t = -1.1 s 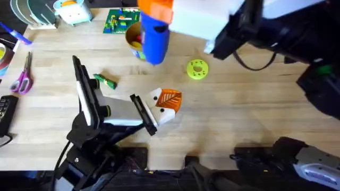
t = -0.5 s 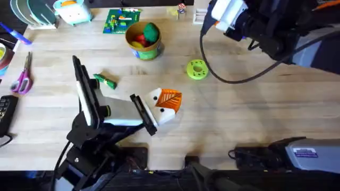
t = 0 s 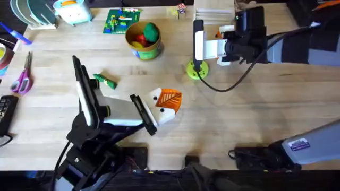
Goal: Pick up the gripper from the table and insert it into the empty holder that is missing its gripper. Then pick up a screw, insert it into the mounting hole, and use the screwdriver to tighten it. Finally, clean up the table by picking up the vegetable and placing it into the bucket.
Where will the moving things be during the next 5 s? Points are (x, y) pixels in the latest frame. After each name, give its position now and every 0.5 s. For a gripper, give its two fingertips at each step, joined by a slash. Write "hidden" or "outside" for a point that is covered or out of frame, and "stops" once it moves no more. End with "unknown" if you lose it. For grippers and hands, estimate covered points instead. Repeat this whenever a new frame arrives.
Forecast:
green toy vegetable bundle: (105, 81) (105, 81) (105, 81) (105, 81) (105, 81) (105, 81) (105, 81) (106, 83) (100, 70) (130, 22) (139, 36)
left gripper: (181, 93)/(182, 95) (135, 80)/(153, 84) (89, 68)/(124, 73) (42, 56)/(96, 63) (81, 53)/(107, 60) (104, 60)/(87, 83) (115, 67)/(93, 89) (113, 76)/(102, 86) (106, 65)/(97, 71) (134, 19)/(126, 22) (142, 32)/(134, 36)
right gripper: (217, 47)/(216, 34) (215, 45)/(214, 33) (212, 43)/(211, 31) (209, 41)/(209, 29) (209, 41)/(209, 29) (209, 41)/(209, 29) (209, 41)/(209, 28) (209, 36)/(208, 26) stops

